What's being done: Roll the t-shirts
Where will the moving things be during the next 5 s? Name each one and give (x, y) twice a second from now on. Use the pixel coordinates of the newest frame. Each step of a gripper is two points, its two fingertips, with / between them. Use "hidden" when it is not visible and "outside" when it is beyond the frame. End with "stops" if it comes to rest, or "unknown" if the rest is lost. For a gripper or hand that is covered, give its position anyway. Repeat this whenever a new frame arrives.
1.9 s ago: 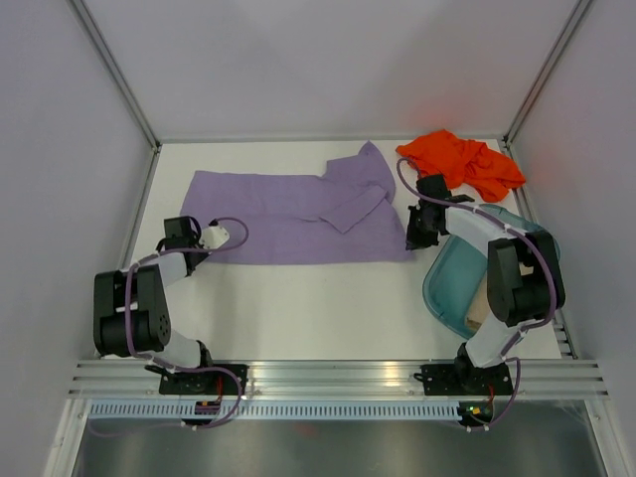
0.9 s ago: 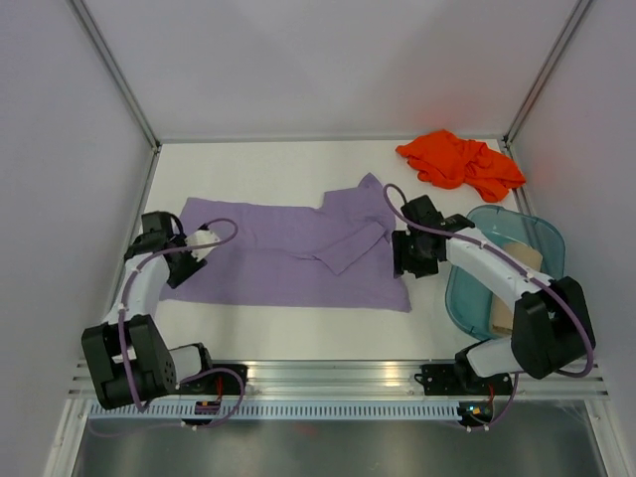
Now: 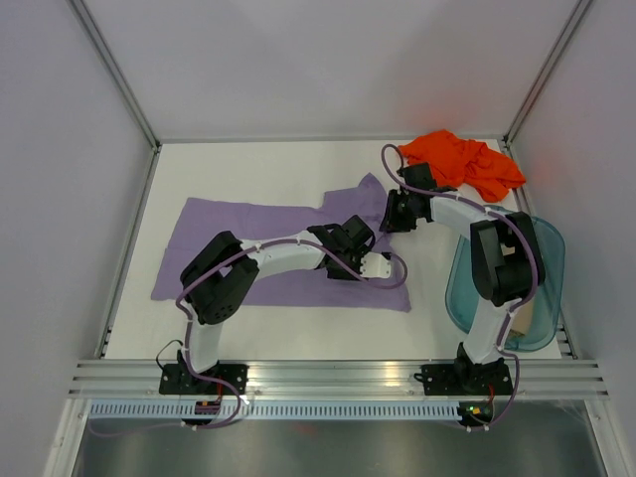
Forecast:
robot's left gripper: (344, 262)/(343, 274) (341, 262)/(341, 263) (330, 243)/(330, 243) (326, 263)/(326, 263) (326, 266)/(326, 266) (321, 270)/(319, 278) (267, 228)/(271, 235) (187, 254)/(193, 256) (172, 198)/(185, 200) (183, 201)/(197, 202) (186, 198)/(199, 198)
robot's right gripper: (381, 229)/(386, 230) (381, 231)/(381, 231) (383, 224)/(383, 224) (386, 266)/(386, 266) (385, 278)/(385, 278) (381, 278)/(393, 281) (369, 257)/(369, 257) (367, 262)/(367, 262) (371, 179)/(385, 183) (362, 184)/(377, 185) (363, 185)/(373, 186)

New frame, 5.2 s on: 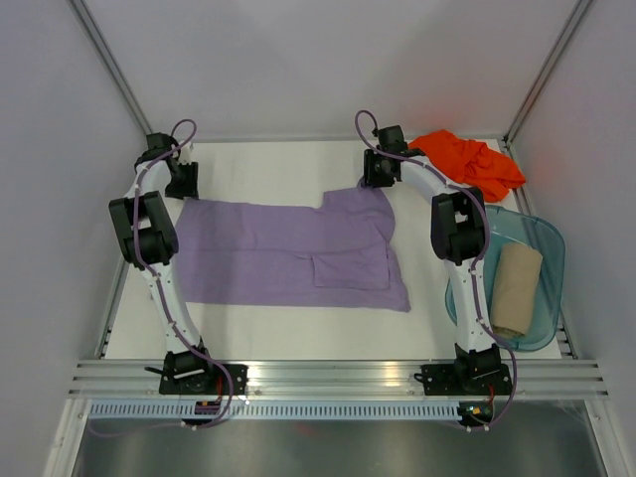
purple t-shirt: (291, 252) (291, 252) (291, 252) (289, 258) (286, 264) (284, 270) stops
robot's left gripper: (185, 198)/(198, 198) (185, 198)/(196, 198) (193, 198)/(193, 198) (194, 205)/(194, 205) (174, 227)/(174, 227) (167, 235)/(167, 235) (171, 247)/(171, 247) (160, 248)/(172, 252) (167, 249)/(179, 252) (168, 254)/(179, 256) (160, 265)/(169, 266)
robot's right gripper: (363, 185)/(373, 185) (365, 166)/(381, 166) (368, 183)/(370, 182) (371, 186)/(371, 186) (388, 230)/(388, 230) (392, 242)/(392, 242) (395, 270)/(395, 270) (394, 266)/(409, 268) (349, 249)/(364, 246) (342, 251)/(356, 247) (341, 242)/(356, 239)

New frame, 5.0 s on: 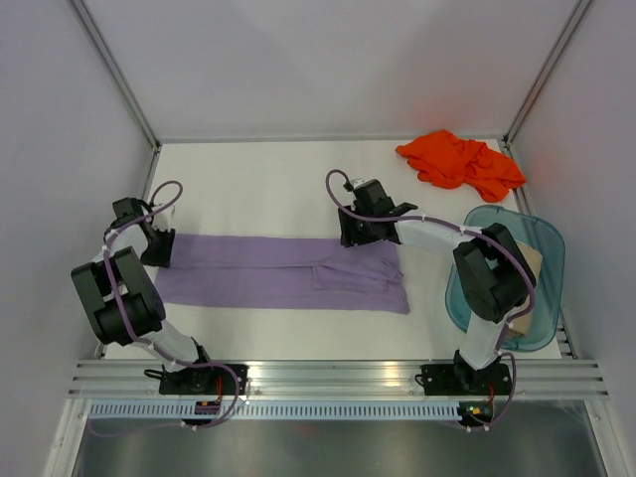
robot's left gripper: (158, 264)/(169, 265) (169, 266)/(174, 266) (171, 265)/(177, 265) (172, 264)/(179, 264) (173, 265)/(175, 265) (172, 264)/(175, 264) (163, 250)/(169, 250) (169, 262)/(174, 262) (171, 262)/(171, 262) (163, 257)/(163, 257) (161, 259)/(161, 259)
robot's right gripper: (342, 242)/(356, 239) (342, 246)/(356, 243) (345, 247)/(354, 245) (344, 250)/(351, 248) (349, 249)/(349, 249) (349, 249)/(349, 249) (349, 249)/(349, 249) (349, 249)/(349, 249) (348, 248)/(348, 248) (338, 258)/(338, 258) (327, 285)/(330, 283)

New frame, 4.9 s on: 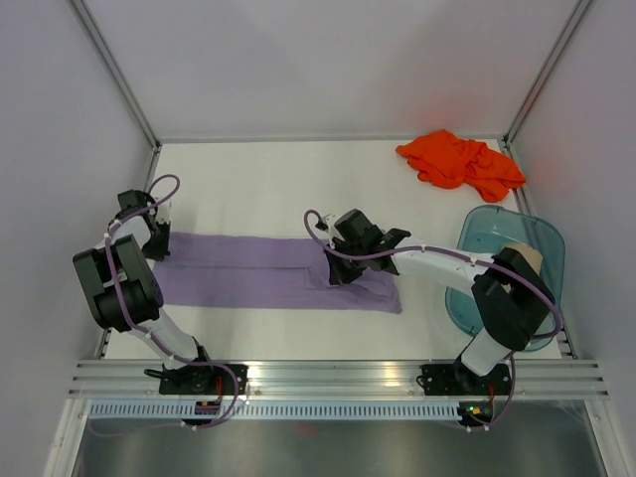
robot's left gripper: (162, 258)/(162, 258) (163, 257)/(169, 257) (216, 243)/(225, 249) (179, 237)/(191, 239) (151, 237)/(166, 237) (168, 236)/(168, 236) (164, 237)/(164, 237) (168, 234)/(180, 234) (230, 241)/(241, 251) (266, 271)/(271, 287) (321, 285)/(321, 299)
robot's right gripper: (331, 281)/(331, 281) (323, 286)/(332, 280) (383, 268)/(384, 269) (382, 231)/(391, 233) (381, 232)/(381, 232) (389, 243)/(389, 243) (389, 242)/(392, 243) (398, 238)/(404, 239) (386, 268)/(391, 268) (385, 282)/(391, 283) (382, 285)/(389, 286)

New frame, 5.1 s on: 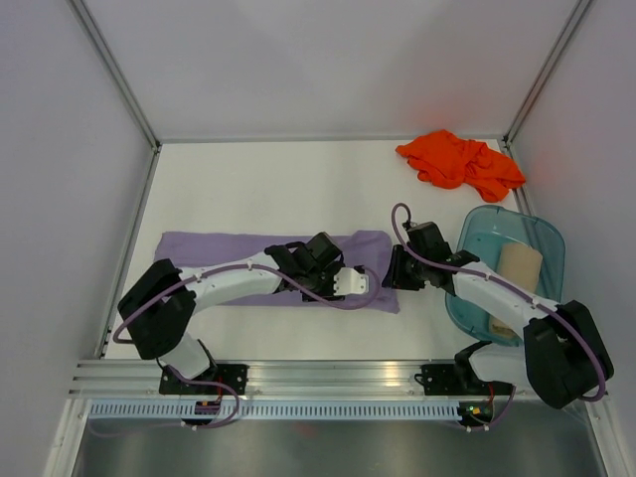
purple t-shirt: (276, 270) (276, 270) (276, 270) (276, 270) (276, 270) (276, 270) (275, 269) (271, 266) (270, 263) (270, 262) (272, 247)
robot's left gripper: (323, 283)/(323, 296) (326, 287)/(325, 299) (324, 291)/(324, 291) (321, 276)/(321, 276) (313, 290)/(313, 290) (310, 281)/(310, 298) (283, 224)/(292, 236) (279, 226)/(283, 231) (271, 223)/(281, 231) (223, 205)/(238, 213) (182, 223)/(198, 228)
robot's right gripper: (382, 284)/(390, 285) (381, 288)/(389, 289) (384, 289)/(384, 289) (383, 275)/(383, 275) (379, 295)/(379, 295) (376, 285)/(391, 285) (378, 242)/(391, 244) (386, 239)/(386, 239) (384, 224)/(393, 227) (380, 276)/(381, 276) (386, 234)/(386, 234)

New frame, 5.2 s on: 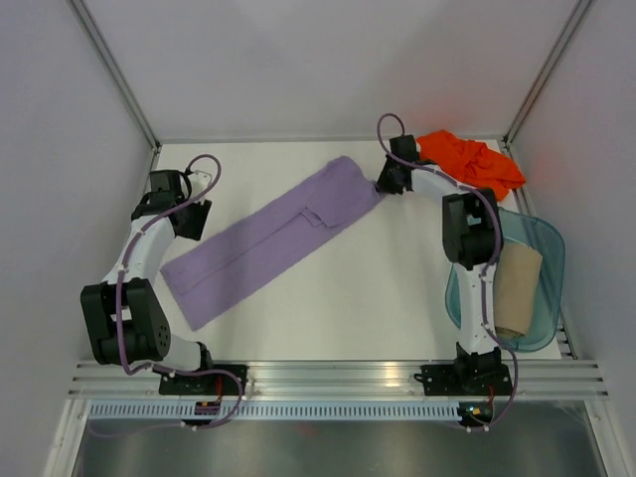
purple t-shirt: (272, 240) (272, 236) (272, 233) (279, 232) (293, 236) (291, 236) (296, 236) (305, 239) (311, 244) stops
robot's left gripper: (183, 227)/(199, 232) (168, 256)/(183, 257) (181, 274)/(190, 275) (214, 283)/(217, 284) (213, 300)/(221, 305) (203, 286)/(215, 292) (202, 286)/(215, 292) (236, 265)/(246, 275) (255, 293)/(255, 316) (260, 330)/(253, 353) (259, 331)/(255, 346)
robot's right gripper: (379, 188)/(379, 188) (368, 176)/(381, 180) (362, 175)/(365, 177) (363, 157)/(366, 160) (364, 188)/(377, 191) (279, 345)/(281, 329) (288, 332)/(288, 332) (325, 336)/(325, 336) (331, 346)/(331, 346) stops

